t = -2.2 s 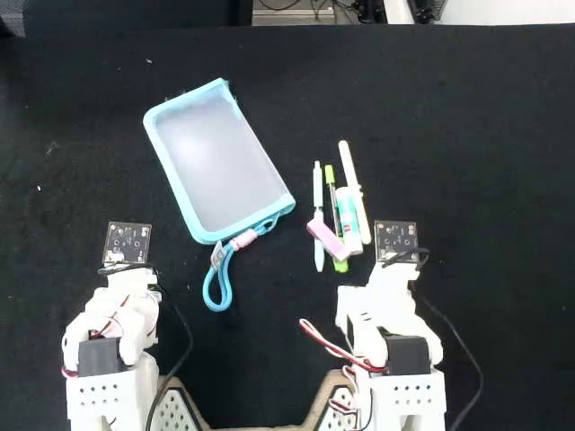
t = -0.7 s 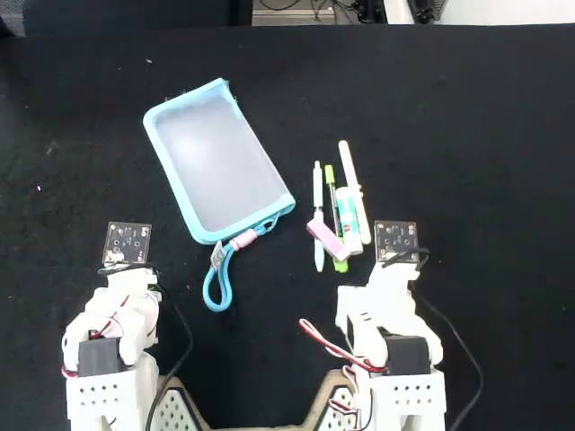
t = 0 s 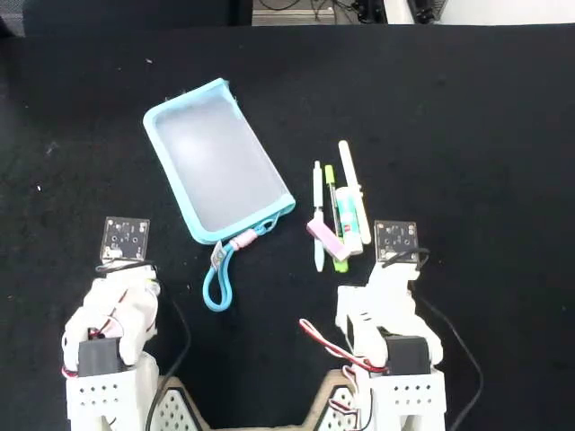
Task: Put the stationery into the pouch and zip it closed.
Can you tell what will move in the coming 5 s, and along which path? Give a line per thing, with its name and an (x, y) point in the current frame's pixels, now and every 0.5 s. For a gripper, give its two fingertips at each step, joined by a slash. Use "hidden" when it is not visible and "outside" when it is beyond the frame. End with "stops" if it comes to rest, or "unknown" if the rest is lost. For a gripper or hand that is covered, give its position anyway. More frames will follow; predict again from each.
left gripper: (131, 268)/(139, 268) (126, 254)/(134, 253) (119, 238)/(129, 237) (103, 208)/(141, 203) (114, 204)/(161, 199) (135, 215)/(182, 218) (135, 212)/(182, 217) (137, 218)/(183, 223) (137, 223)/(183, 229) (142, 236)/(187, 242) (141, 236)/(186, 239)
right gripper: (380, 269)/(388, 268) (380, 269)/(388, 268) (380, 269)/(388, 268) (380, 269)/(388, 268) (380, 269)/(388, 268) (380, 269)/(388, 268) (380, 269)/(388, 268) (380, 269)/(388, 268) (379, 269)/(387, 268) (360, 260)/(370, 257) (309, 244)/(326, 231)

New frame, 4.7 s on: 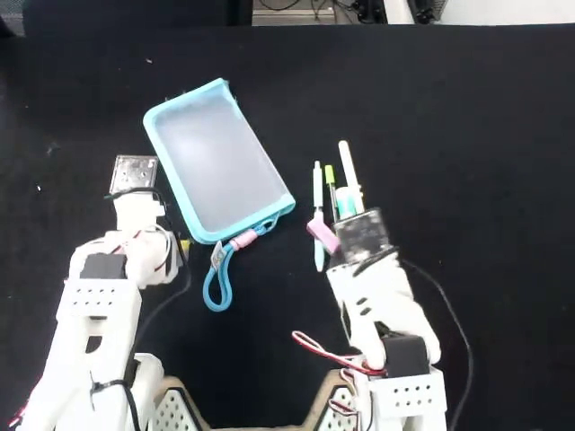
left gripper: (144, 237)/(189, 242) (139, 234)/(185, 238) (121, 234)/(165, 231) (95, 234)/(135, 223) (70, 235)/(105, 214) (64, 232)/(97, 210) stops
right gripper: (336, 247)/(349, 242) (292, 242)/(311, 224) (260, 252)/(281, 229) (236, 274)/(256, 249) (211, 295)/(231, 269) (215, 292)/(224, 281) (252, 263)/(259, 258) (312, 260)/(318, 255) (360, 268)/(367, 263) (335, 261)/(351, 250) (299, 251)/(325, 234)

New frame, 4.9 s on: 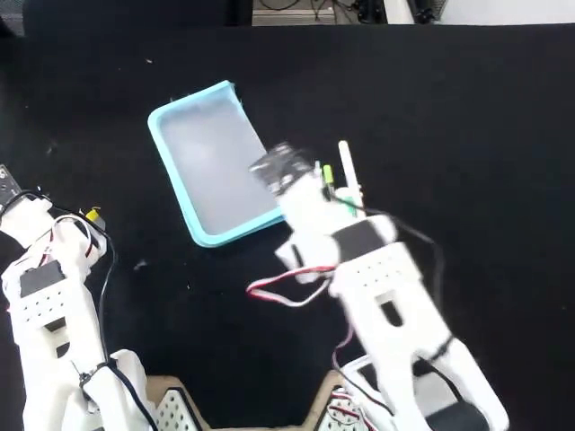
translucent pouch with blue trim: (221, 164) (221, 164) (221, 164) (222, 165) (234, 192) (236, 198) stops
right gripper: (300, 252)/(326, 234) (296, 248)/(320, 230) (294, 243)/(313, 228) (301, 238)/(307, 233) (310, 277)/(316, 272) (302, 286)/(317, 273) (301, 288)/(317, 273) (304, 290)/(319, 276) (309, 287)/(320, 277) (315, 283)/(321, 278) (307, 289)/(321, 276)

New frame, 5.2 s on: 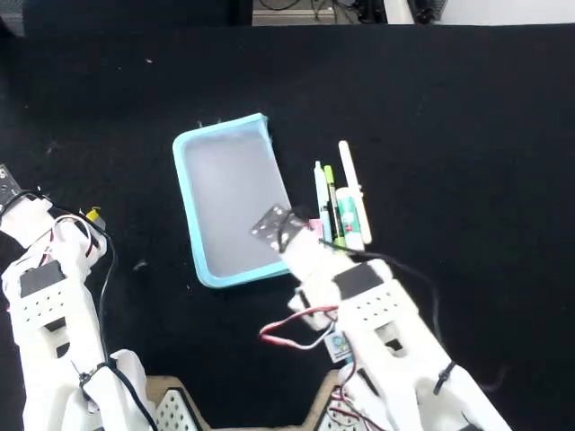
translucent pouch with blue trim: (240, 201) (240, 201) (242, 203) (244, 205) (246, 207) (246, 207) (246, 199) (243, 163) (211, 193) (203, 214) (203, 209)
left gripper: (64, 232)/(96, 209) (64, 232)/(96, 209) (64, 232)/(96, 209) (64, 232)/(96, 209) (64, 232)/(96, 209) (64, 232)/(96, 209) (64, 233)/(97, 210) (66, 238)/(100, 216) (61, 218)/(102, 204) (121, 213)/(164, 215) (140, 221)/(181, 228)
right gripper: (301, 292)/(321, 275) (309, 288)/(321, 278) (316, 285)/(323, 279) (317, 285)/(323, 279) (317, 285)/(323, 279) (317, 281)/(323, 276) (310, 256)/(317, 250) (289, 179)/(296, 173) (213, 144)/(218, 138) (173, 134)/(181, 119) (163, 136)/(173, 121)

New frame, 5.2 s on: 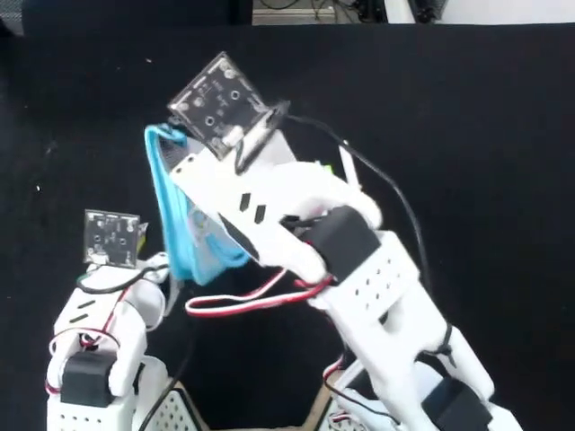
translucent pouch with blue trim: (203, 207) (198, 227) (196, 237) (194, 244) (204, 251) (206, 251) (204, 250) (203, 249) (204, 249) (207, 247) (213, 238)
left gripper: (147, 224)/(188, 233) (127, 224)/(170, 228) (88, 209)/(138, 207) (46, 189)/(106, 183) (89, 171)/(150, 181) (117, 186)/(165, 210) (141, 201)/(173, 220) (164, 216)/(181, 230) (172, 217)/(181, 223) (174, 219)/(182, 224) (169, 225)/(177, 230)
right gripper: (159, 137)/(169, 122) (167, 191)/(174, 180) (170, 220)/(175, 209) (172, 241)/(177, 231) (188, 251)/(192, 242) (189, 250)/(194, 240) stops

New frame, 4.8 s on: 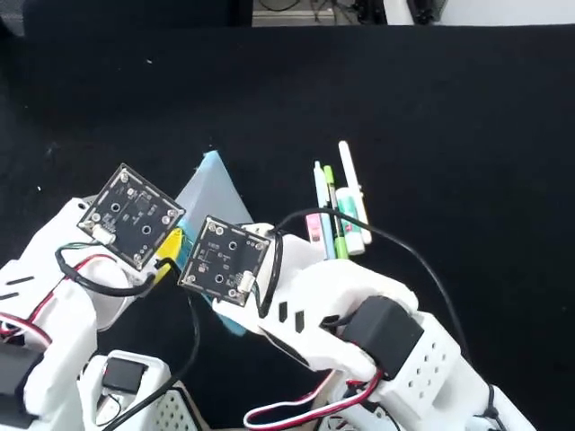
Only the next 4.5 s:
translucent pouch with blue trim: (214, 241) (211, 233) (205, 223) (198, 214) (194, 216) (190, 217) (195, 205) (189, 206) (188, 207) (187, 210)
left gripper: (176, 223)/(184, 228) (157, 228)/(166, 232) (145, 224)/(154, 227) (138, 216)/(147, 218) (135, 214)/(144, 216) (132, 213)/(142, 214) (125, 207)/(135, 207) (122, 207)/(132, 208) (121, 209)/(131, 210) (120, 214)/(130, 215)
right gripper: (190, 250)/(196, 240) (190, 248)/(196, 239) (212, 225)/(219, 217) (240, 196)/(248, 188) (238, 200)/(246, 193) (236, 205)/(243, 198) (262, 186)/(270, 180) (258, 197)/(270, 186) (277, 191)/(299, 175) (316, 172)/(345, 160)

